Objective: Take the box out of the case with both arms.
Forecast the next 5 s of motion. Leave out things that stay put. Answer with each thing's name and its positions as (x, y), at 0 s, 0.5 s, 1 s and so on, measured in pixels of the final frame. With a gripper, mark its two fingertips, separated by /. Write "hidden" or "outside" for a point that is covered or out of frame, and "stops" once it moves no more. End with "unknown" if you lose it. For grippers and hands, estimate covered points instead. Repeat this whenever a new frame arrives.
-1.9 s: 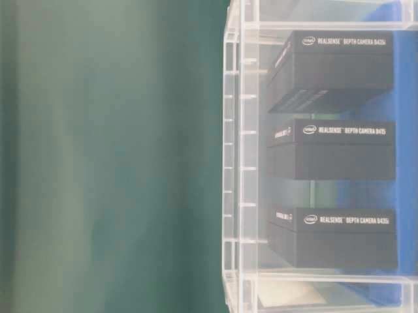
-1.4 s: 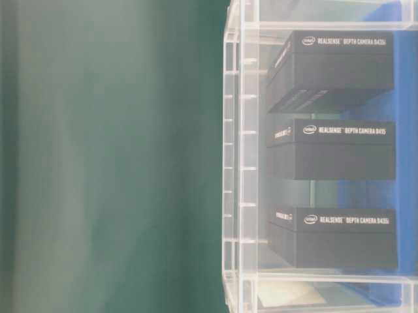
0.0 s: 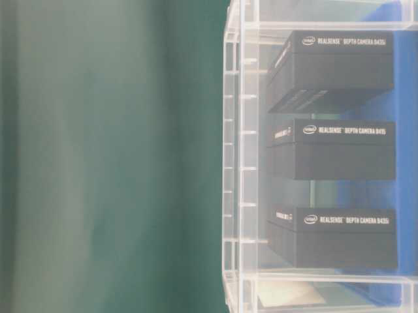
right gripper: outside outside outside outside outside outside outside outside (178, 0)/(183, 0) (182, 26)/(188, 13) (190, 71)/(196, 35)

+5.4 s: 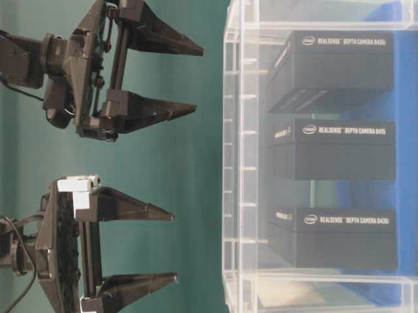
black RealSense D435i box: (332, 70) (332, 70) (332, 70) (332, 70) (332, 70) (332, 70) (332, 70) (332, 70) (332, 70) (332, 75) (331, 79)
left gripper: (174, 217)/(176, 277) (180, 208)/(183, 268) (187, 200)/(190, 260) (188, 198)/(192, 257) (188, 198)/(192, 257) (188, 198)/(192, 257) (188, 197)/(192, 256) (201, 200)/(205, 260) (250, 206)/(252, 265) (266, 203)/(269, 263) (283, 199)/(285, 261)
right gripper: (197, 108)/(203, 52) (197, 111)/(205, 55) (198, 113)/(206, 58) (199, 114)/(206, 59) (199, 114)/(206, 59) (199, 114)/(206, 59) (199, 114)/(206, 59) (210, 110)/(216, 55) (255, 110)/(259, 54) (268, 113)/(273, 59) (281, 116)/(286, 64)

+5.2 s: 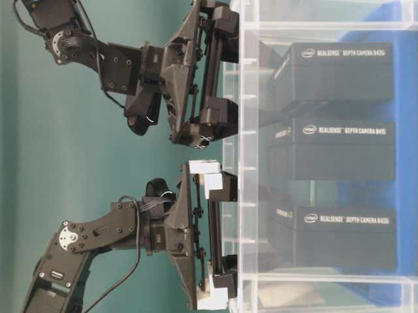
black RealSense D435i box: (331, 81) (331, 77) (332, 73) (294, 68) (245, 63) (186, 59) (130, 61) (118, 62) stops
black RealSense D435i box: (333, 235) (333, 236) (334, 236) (297, 231) (251, 224) (181, 215) (128, 219) (120, 221) stops
left gripper: (290, 198)/(292, 261) (291, 201)/(292, 260) (292, 205)/(293, 260) (258, 199)/(259, 254) (214, 191)/(216, 247) (148, 183)/(147, 241) (100, 186)/(94, 246) (93, 188)/(86, 248) stops
right gripper: (286, 117)/(291, 67) (288, 114)/(292, 62) (289, 110)/(292, 58) (252, 105)/(255, 52) (204, 99)/(207, 47) (147, 95)/(149, 42) (95, 97)/(93, 43) (83, 98)/(80, 44) stops

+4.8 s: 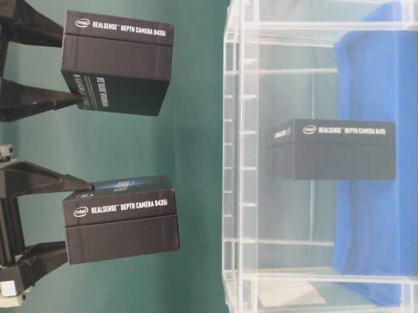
black RealSense D435i box: (118, 62) (117, 62) (103, 43) (71, 16) (50, 0) (54, 0) (56, 0) (56, 0) (56, 0) (71, 0) (165, 8)
black RealSense D435i box: (121, 220) (121, 220) (109, 223) (88, 253) (79, 275) (88, 274) (91, 274) (91, 274) (91, 273) (104, 284) (189, 299)
left gripper: (93, 187)/(87, 247) (93, 187)/(87, 247) (81, 184)/(69, 254) (47, 200)/(35, 288) (29, 212)/(17, 312) (40, 212)/(26, 312) (44, 212)/(29, 312) (44, 212)/(29, 312) (44, 212)/(29, 312) (53, 219)/(39, 312) (135, 235)/(126, 312)
right gripper: (83, 98)/(80, 44) (82, 99)/(79, 44) (66, 84)/(58, 22) (27, 52)/(23, 7) (0, 28)/(0, 0) (0, 24)/(0, 0) (0, 24)/(0, 0) (0, 25)/(0, 0) (0, 25)/(0, 0) (8, 29)/(4, 0) (100, 43)/(97, 0)

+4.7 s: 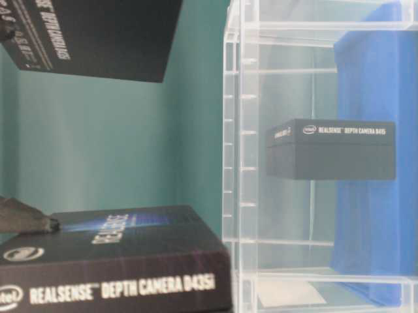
black RealSense D435i box: (82, 0) (227, 14) (356, 29) (412, 42) (413, 43) (416, 55) (417, 65) stops
black RealSense D435i box: (112, 292) (246, 304) (366, 309) (417, 290) (417, 274) (417, 259) (417, 246) stops
left gripper: (59, 225)/(46, 312) (191, 243)/(185, 312) (317, 254)/(317, 312) (402, 238)/(402, 312) (417, 232)/(417, 312) (417, 240)/(417, 312) (398, 241)/(400, 312) (276, 215)/(289, 312) (102, 203)/(127, 310) (33, 199)/(61, 309) (39, 211)/(65, 310)
right gripper: (14, 31)/(7, 0) (163, 52)/(164, 0) (302, 67)/(311, 0) (385, 62)/(396, 0) (387, 62)/(398, 0) (387, 61)/(398, 0) (370, 58)/(381, 0) (265, 47)/(274, 0) (111, 14)/(118, 0) (48, 0)/(53, 0) outside

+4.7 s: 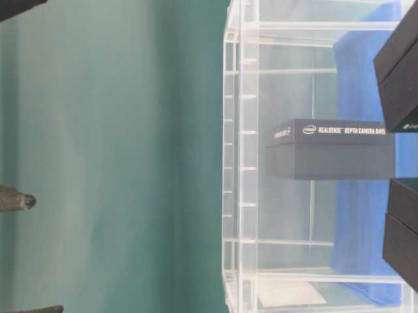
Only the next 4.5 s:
left gripper: (35, 201)/(63, 309) (41, 218)/(66, 311) (47, 236)/(68, 312) outside outside outside outside outside outside outside

